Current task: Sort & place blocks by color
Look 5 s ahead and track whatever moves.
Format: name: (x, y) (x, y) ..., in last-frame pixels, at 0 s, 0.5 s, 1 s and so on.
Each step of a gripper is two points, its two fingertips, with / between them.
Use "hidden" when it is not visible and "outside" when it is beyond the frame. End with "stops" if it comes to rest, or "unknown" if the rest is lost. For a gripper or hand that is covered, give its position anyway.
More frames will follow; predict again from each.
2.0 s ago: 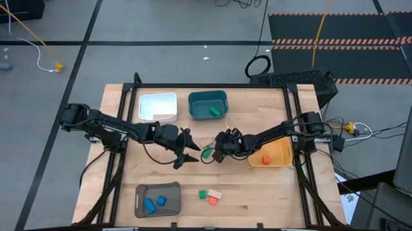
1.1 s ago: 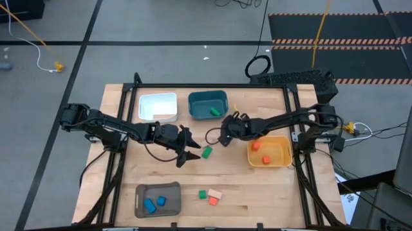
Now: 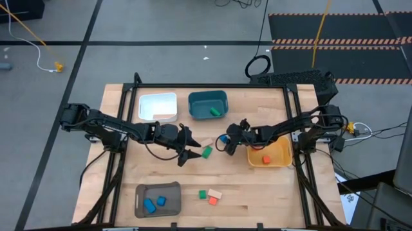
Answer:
blue cube: (223, 139) (223, 139) (223, 138) (223, 137) (223, 137) (221, 133) (213, 137) (212, 146) stops
robot's left gripper: (200, 146)/(201, 156) (200, 146)/(201, 155) (200, 146)/(201, 155) (200, 146)/(201, 155) (204, 140)/(205, 149) (203, 142)/(203, 153) (204, 143)/(204, 156) (205, 146)/(204, 159) (206, 142)/(206, 155) (207, 144)/(206, 157) (214, 142)/(213, 154)
robot's right gripper: (223, 139)/(228, 132) (219, 140)/(225, 132) (221, 141)/(227, 133) (221, 138)/(224, 135) (221, 139)/(224, 136) (219, 134)/(221, 131) (212, 140)/(213, 136) (213, 149)/(213, 145) stops

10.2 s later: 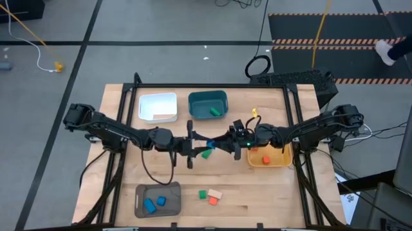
blue cube: (210, 144) (213, 142) (213, 142) (213, 143) (213, 143) (212, 143) (212, 143) (212, 142) (213, 142) (209, 148) (196, 165)
robot's left gripper: (213, 140)/(213, 147) (210, 135)/(210, 143) (210, 141)/(210, 149) (211, 140)/(211, 147) (210, 137)/(211, 150) (211, 134)/(211, 148) (213, 135)/(213, 148) (213, 136)/(213, 147) (214, 138)/(214, 145) (214, 140)/(213, 146) (205, 157)/(204, 163)
robot's right gripper: (212, 145)/(211, 142) (214, 144)/(214, 139) (214, 147)/(214, 141) (215, 147)/(214, 141) (215, 147)/(214, 141) (215, 147)/(214, 141) (215, 146)/(214, 140) (215, 146)/(214, 140) (215, 146)/(214, 140) (223, 142)/(223, 129) (225, 142)/(226, 132)

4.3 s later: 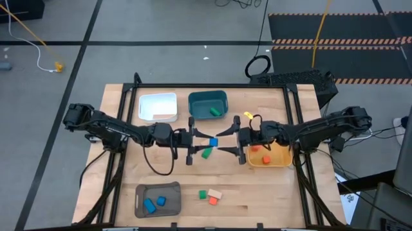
blue cube: (214, 142) (201, 158) (188, 175) (160, 196) (162, 190) stops
robot's left gripper: (214, 139)/(214, 146) (211, 149)/(210, 156) (189, 172)/(189, 177) (160, 193)/(160, 198) (158, 187)/(159, 196) (175, 174)/(176, 183) (192, 149)/(195, 158) (201, 150)/(206, 157) (201, 150)/(207, 157) (205, 150)/(210, 157) (208, 155)/(210, 159)
robot's right gripper: (217, 147)/(216, 135) (228, 140)/(229, 129) (220, 149)/(221, 139) (216, 161)/(216, 150) (214, 164)/(214, 153) (214, 161)/(214, 150) (220, 157)/(220, 146) (226, 155)/(227, 144) stops

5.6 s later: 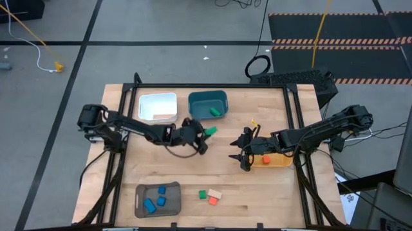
green rectangular block: (210, 131) (202, 103) (199, 107) stops
plain wooden block: (207, 142) (207, 142) (207, 142) (207, 142) (207, 142) (207, 142) (207, 142) (207, 139) (205, 128) (177, 108) hidden
robot's left gripper: (207, 131)/(210, 135) (198, 103)/(204, 106) (205, 108)/(209, 112) (209, 137)/(211, 143) (202, 139)/(205, 147) (202, 138)/(206, 146) (202, 138)/(205, 145) (203, 140)/(206, 144) (204, 130)/(207, 134) (184, 109)/(188, 113) (163, 101)/(167, 104)

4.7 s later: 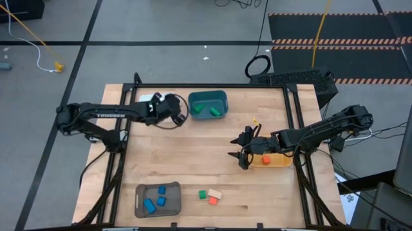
plain wooden block: (164, 99) hidden hidden hidden (157, 108) stops
blue rectangular block: (149, 205) (149, 205) (149, 205) (149, 205) (149, 205) (149, 205) (149, 205) (149, 205) (149, 205) (154, 205) (160, 205)
blue cube: (161, 201) (161, 201) (161, 201) (161, 201) (161, 201) (161, 201) (161, 201) (161, 201) (161, 201) (165, 201) (169, 202)
robot's left gripper: (175, 103)/(179, 107) (157, 102)/(161, 105) (151, 102)/(160, 107) (167, 115)/(172, 120) (190, 154)/(191, 161) (196, 178)/(196, 185) (199, 183)/(197, 191) (202, 185)/(199, 192) stops

